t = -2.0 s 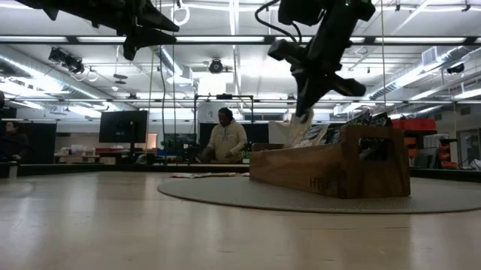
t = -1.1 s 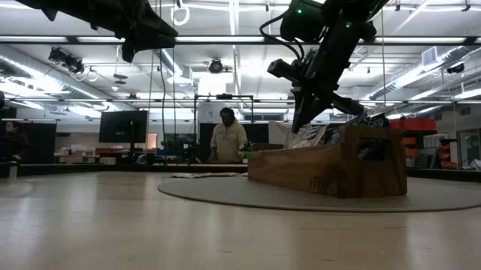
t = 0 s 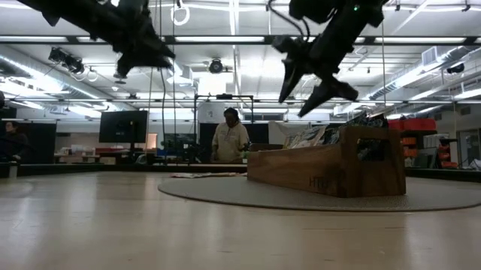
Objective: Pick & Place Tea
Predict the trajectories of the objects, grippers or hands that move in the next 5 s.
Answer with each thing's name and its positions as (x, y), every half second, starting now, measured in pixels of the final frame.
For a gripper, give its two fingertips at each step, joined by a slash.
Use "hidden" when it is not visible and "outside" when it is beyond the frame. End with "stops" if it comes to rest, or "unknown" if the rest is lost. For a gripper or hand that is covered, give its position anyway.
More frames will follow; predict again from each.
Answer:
yellow tea packet: (188, 175) (188, 175) (188, 175) (188, 175) (187, 175) (183, 175) (189, 139) (201, 107) (209, 92) (218, 78) (223, 72)
robot's left gripper: (172, 65)/(176, 56) (177, 111)/(184, 97) (180, 151)/(194, 136) (184, 173)/(199, 162) (174, 180)/(184, 177) (179, 180)/(179, 180) (178, 147)/(178, 146) (214, 82)/(214, 81) (217, 80)/(217, 79) stops
robot's right gripper: (280, 104)/(299, 117) (286, 59)/(301, 77) (288, 57)/(303, 74) (292, 58)/(306, 76) (292, 58)/(306, 76) (292, 59)/(306, 77) (281, 47)/(294, 66) (256, 32)/(268, 55) (235, 47)/(246, 70) (236, 58)/(240, 66) (231, 62)/(236, 71)

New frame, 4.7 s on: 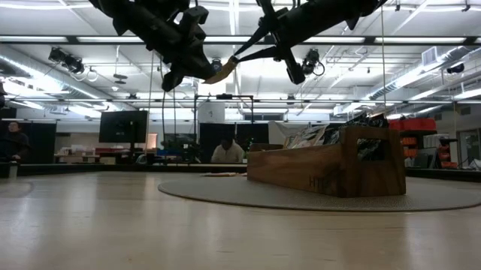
yellow tea packet: (221, 72) (224, 72) (238, 72) (284, 81) (285, 113) (283, 128) (283, 141) (287, 146) stops
robot's left gripper: (217, 79)/(217, 79) (217, 79)/(217, 79) (214, 80)/(218, 68) (200, 91)/(207, 73) (198, 71)/(203, 55) (197, 71)/(202, 55) (197, 72)/(203, 56) (197, 72)/(203, 56) (199, 75)/(205, 60) (198, 123)/(208, 110) (208, 160)/(220, 148)
robot's right gripper: (235, 56)/(238, 61) (232, 65)/(235, 72) (253, 64)/(254, 64) (293, 66)/(293, 66) (288, 103)/(288, 103) (292, 129)/(292, 129) (285, 130)/(285, 130) (282, 129)/(291, 132) (265, 80)/(278, 92) (280, 57)/(293, 68) (290, 58)/(302, 68)

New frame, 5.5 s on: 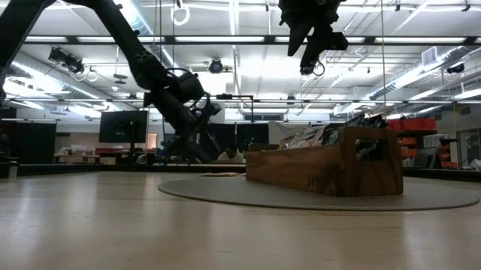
orange tea packet: (220, 175) (220, 175) (220, 175) (221, 173) (222, 173) (223, 139) (230, 85) (243, 40) (255, 22) (258, 24) (267, 22)
robot's left gripper: (210, 160)/(220, 151) (211, 140)/(214, 138) (204, 162)/(207, 159) (208, 173)/(208, 174) (204, 178)/(204, 178) (210, 152)/(210, 152) (221, 78)/(221, 78) (237, 46)/(237, 46) (245, 32)/(245, 32) (245, 33)/(245, 33) (228, 43)/(229, 39)
robot's right gripper: (290, 56)/(302, 67) (289, 55)/(301, 66) (289, 55)/(301, 66) (288, 55)/(300, 66) (287, 55)/(299, 66) (283, 53)/(295, 64) (263, 6)/(272, 22) (263, 7)/(271, 25) (253, 15)/(261, 35) (254, 26)/(255, 27) (268, 25)/(268, 25)

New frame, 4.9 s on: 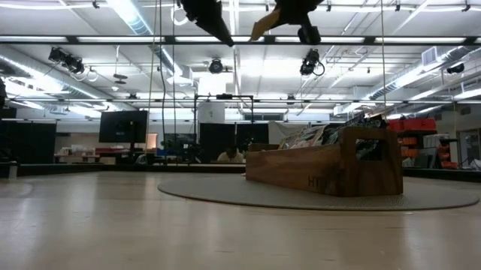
orange tea packet: (265, 25) (271, 17) hidden hidden hidden hidden hidden (219, 5) (219, 5) (230, 1) (253, 31)
robot's left gripper: (232, 44)/(232, 44) (233, 21)/outside outside outside outside outside (221, 5)/(221, 4) (217, 9)/(217, 8) (217, 9)/(216, 8) (219, 16)/(217, 5) outside
robot's right gripper: (264, 27)/(264, 27) (269, 8)/(269, 8) outside outside outside outside outside outside/(230, 4) outside outside (271, 8)/(271, 8)

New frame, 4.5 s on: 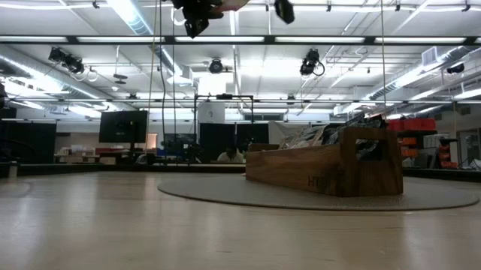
orange tea packet: (231, 1) (254, 33) (277, 65) (279, 113) (282, 137) (282, 140) (285, 145) stops
robot's left gripper: (220, 15)/(218, 4) outside (186, 10)/(187, 0) (180, 10)/outside (180, 10)/outside (180, 10)/outside (180, 11)/(181, 1) (178, 17)/(179, 6) (178, 20)/(180, 10) (203, 80)/(207, 71) (227, 124)/(236, 108)
robot's right gripper: outside (273, 10)/(273, 10) (282, 53)/(282, 53) (282, 100)/(282, 100) (283, 125)/(283, 125) (281, 128)/(284, 129) (275, 117)/(285, 122) (265, 92)/(276, 103) (273, 107)/(284, 119) (272, 76)/(280, 90) (297, 45)/(307, 60)

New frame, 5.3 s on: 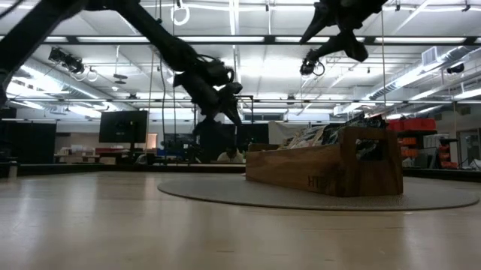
robot's left gripper: (232, 139)/(243, 126) (246, 140)/(254, 134) (250, 152)/(257, 150) (247, 162)/(254, 163) (271, 147)/(284, 141) (269, 150)/(278, 144) (228, 153)/(229, 153) (228, 150)/(228, 150) (271, 126)/(271, 126) (286, 131)/(286, 131) (277, 153)/(278, 153)
robot's right gripper: (300, 45)/(309, 59) (302, 46)/(312, 61) (308, 51)/(319, 65) (308, 50)/(318, 64) (310, 45)/(320, 61) (323, 22)/(331, 39) (327, 30)/(335, 45) (326, 31)/(335, 46) (325, 35)/(335, 49) (333, 44)/(345, 56) (347, 44)/(357, 54)

